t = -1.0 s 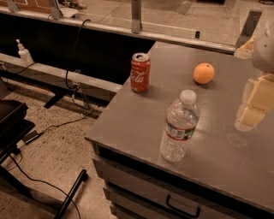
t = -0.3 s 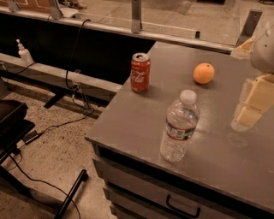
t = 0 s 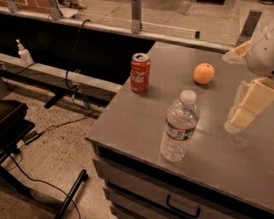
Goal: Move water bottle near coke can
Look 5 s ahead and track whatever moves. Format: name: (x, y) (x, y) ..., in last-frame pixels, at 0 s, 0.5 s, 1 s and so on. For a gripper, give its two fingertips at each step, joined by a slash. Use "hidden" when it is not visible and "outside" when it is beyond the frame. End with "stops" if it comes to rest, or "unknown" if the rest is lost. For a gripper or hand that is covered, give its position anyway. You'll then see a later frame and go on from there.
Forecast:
clear plastic water bottle: (180, 127) (180, 127) (180, 127) (180, 127) (180, 127) (179, 123) (177, 111) (175, 98) (183, 62) (185, 57) (180, 60)
robot gripper: (223, 58)/(229, 129) (214, 68)/(225, 138) (205, 78)/(223, 148) (191, 78)/(209, 154) (181, 83)/(192, 148) (175, 85)/(182, 134) (172, 77)/(177, 116) (170, 69)/(172, 98) (179, 33)/(178, 59) (183, 31)/(180, 52) (180, 34)/(175, 54)

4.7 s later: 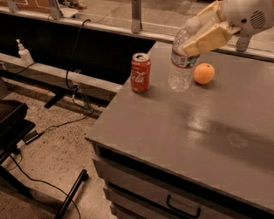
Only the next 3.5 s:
clear plastic water bottle: (185, 56) (178, 62) (171, 69) (166, 72) stops
robot gripper: (184, 30)/(180, 50) (177, 37)/(173, 55) (170, 43)/(166, 61) (165, 47)/(160, 64) (164, 47)/(159, 64) (162, 45)/(159, 68) (167, 37)/(162, 75) (172, 31)/(166, 79)

